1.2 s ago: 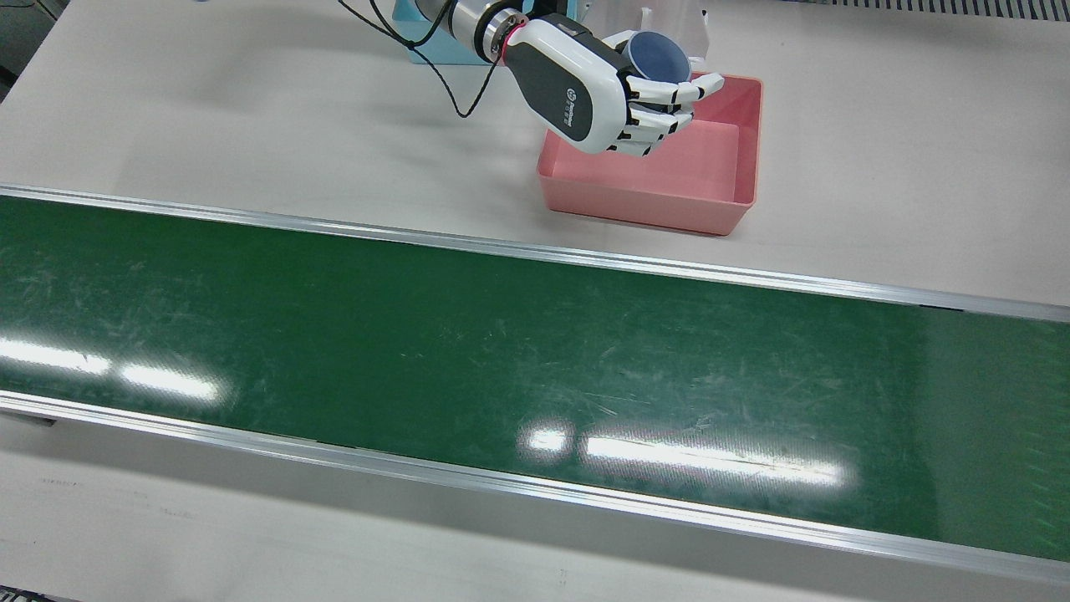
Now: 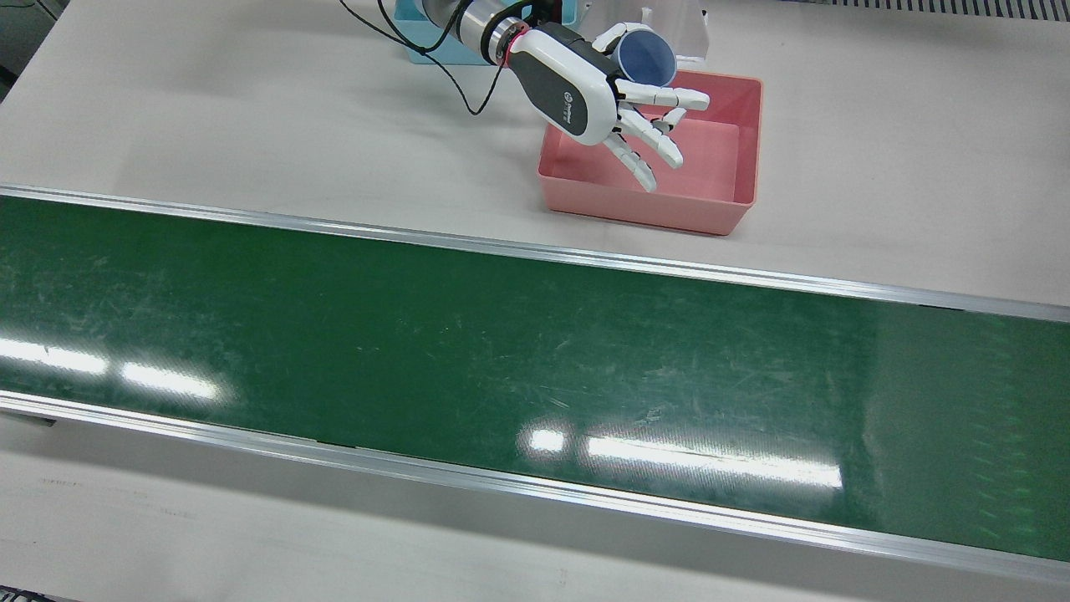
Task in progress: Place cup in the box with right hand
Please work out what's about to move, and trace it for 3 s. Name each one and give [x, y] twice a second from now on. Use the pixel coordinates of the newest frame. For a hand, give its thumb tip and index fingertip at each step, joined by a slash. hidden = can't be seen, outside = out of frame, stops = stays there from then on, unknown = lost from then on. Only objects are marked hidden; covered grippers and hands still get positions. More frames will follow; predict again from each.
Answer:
blue cup: [644, 62] [656, 104] [668, 147] [672, 146] [671, 131] [668, 122] [667, 117]
robot hand: [692, 60]/[707, 102] [676, 35]/[705, 102] [659, 10]/[703, 102] [569, 77]/[617, 134] [423, 159]/[428, 199] [256, 215]/[179, 279] [162, 247]/[38, 324]

